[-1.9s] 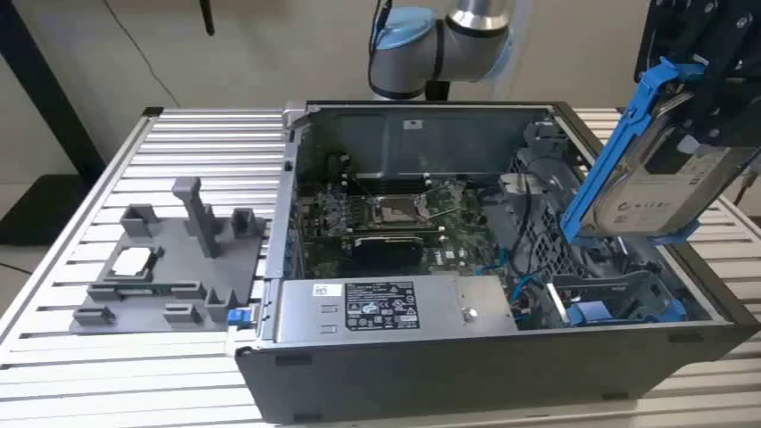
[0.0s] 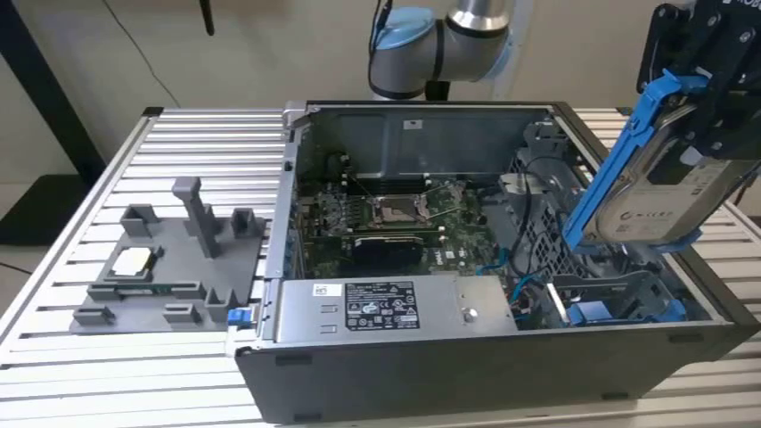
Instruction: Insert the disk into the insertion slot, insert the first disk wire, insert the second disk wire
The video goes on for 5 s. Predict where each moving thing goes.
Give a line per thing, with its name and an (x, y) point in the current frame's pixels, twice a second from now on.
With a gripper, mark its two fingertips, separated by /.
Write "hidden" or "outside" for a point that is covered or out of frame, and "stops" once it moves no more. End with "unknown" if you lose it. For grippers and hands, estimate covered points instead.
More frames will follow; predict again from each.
hard disk in blue caddy: (667, 169) (673, 181) (673, 192) (669, 203) (664, 213) (658, 221) (654, 229) (649, 236) (644, 245) (637, 258) (630, 271)
gripper: (642, 160)/(660, 178) (649, 173)/(668, 193) (649, 184)/(666, 203) (643, 192)/(660, 212) (638, 201)/(655, 220) (634, 209)/(650, 229) (630, 217)/(645, 237) (627, 224)/(642, 244) (622, 231)/(637, 251) (617, 237)/(631, 257) (613, 241)/(627, 262)

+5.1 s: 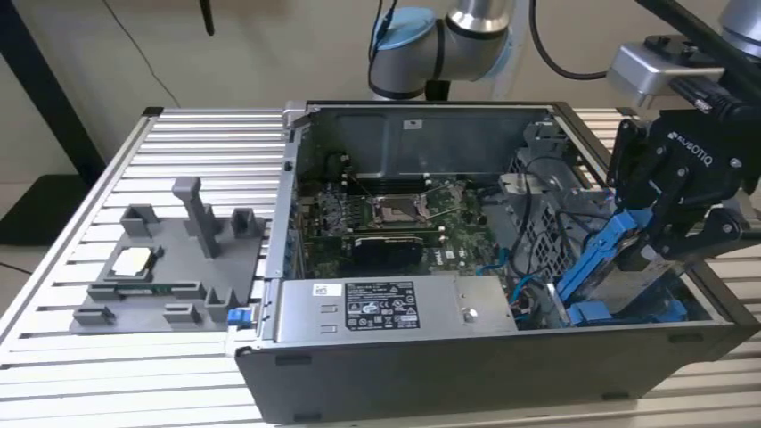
hard disk in blue caddy: (629, 273) (629, 273) (629, 271) (624, 274) (604, 300) (596, 310) stops
gripper: (613, 241)/(628, 262) (619, 226)/(639, 253) (617, 226)/(636, 252) (616, 229)/(629, 248) (615, 227)/(628, 248) (614, 220)/(632, 246) (614, 213)/(631, 238) (619, 212)/(636, 237) (614, 212)/(630, 236) stops

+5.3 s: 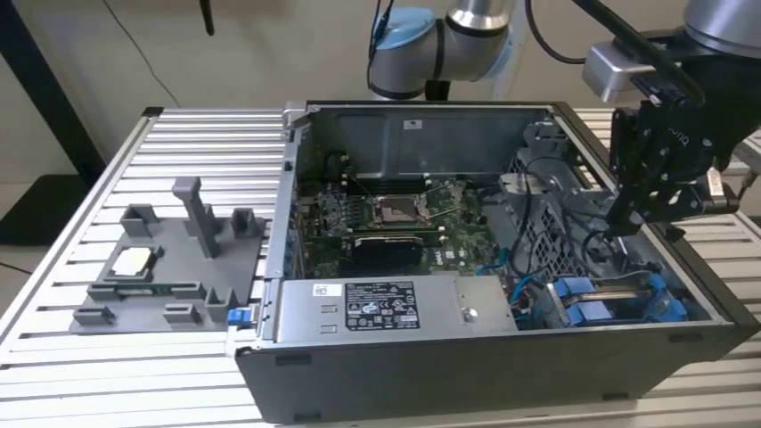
gripper: (617, 222)/(623, 231) (619, 226)/(624, 233) (622, 231)/(627, 238) (622, 234)/(627, 241) (622, 234)/(627, 241) (622, 235)/(626, 242) (620, 236)/(625, 243) (620, 238)/(625, 245) stops

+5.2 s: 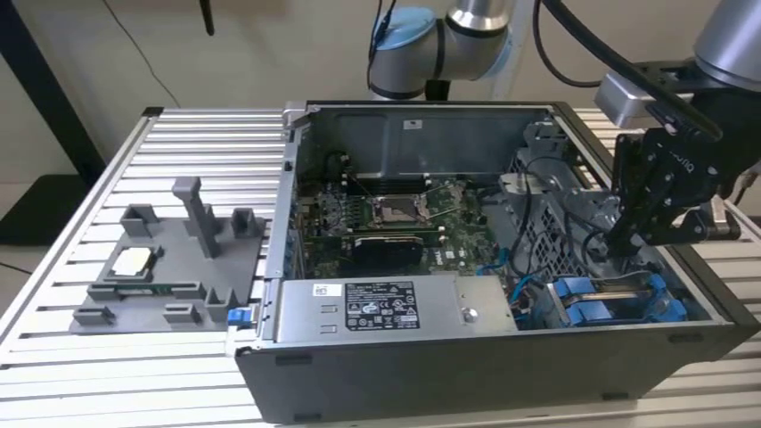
gripper: (618, 244)/(623, 251) (618, 245)/(622, 252) (618, 246)/(622, 253) (619, 249)/(624, 257) (624, 255)/(629, 263) (630, 260)/(634, 268) (629, 265)/(634, 273) (630, 267)/(635, 275) (631, 269)/(636, 276) (631, 270)/(636, 278) (627, 274)/(632, 282)

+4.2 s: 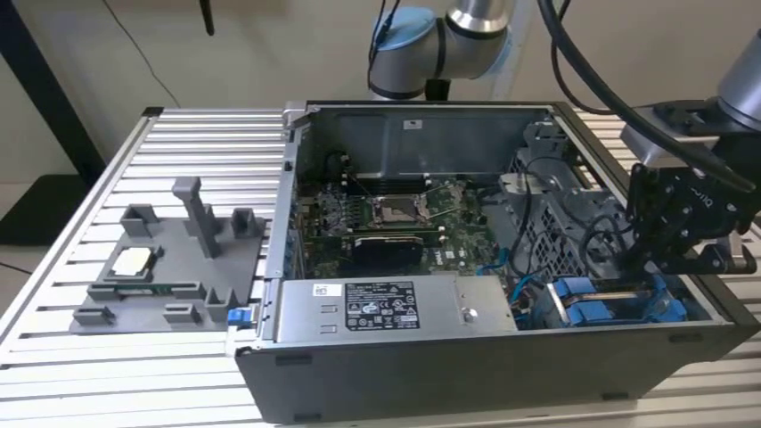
gripper: (631, 269)/(636, 276) (630, 271)/(634, 279) (625, 272)/(633, 286) (625, 266)/(638, 285) (632, 257)/(645, 276) (640, 247)/(654, 266) (643, 242)/(657, 261) (644, 241)/(658, 261) (646, 241)/(660, 260) (652, 241)/(667, 260) (658, 241)/(673, 260)

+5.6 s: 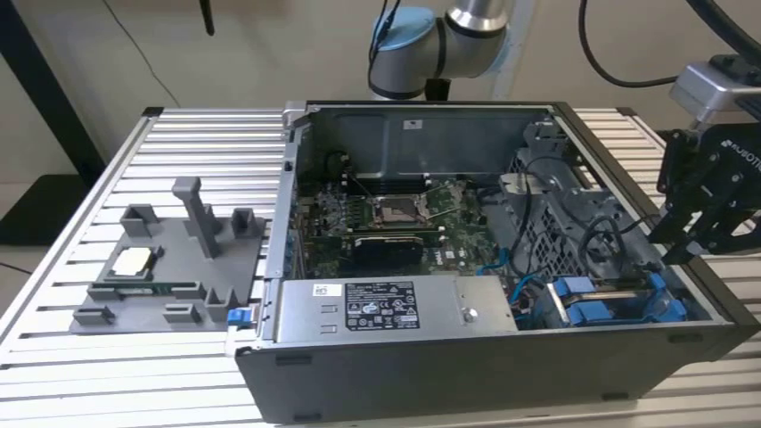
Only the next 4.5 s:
gripper: (660, 241)/(675, 260) (660, 240)/(675, 259) (658, 238)/(673, 257) (654, 233)/(669, 251) (652, 229)/(666, 247) (655, 224)/(669, 242) (665, 222)/(680, 240) (678, 222)/(693, 239) (676, 221)/(691, 238) (670, 222)/(684, 239)

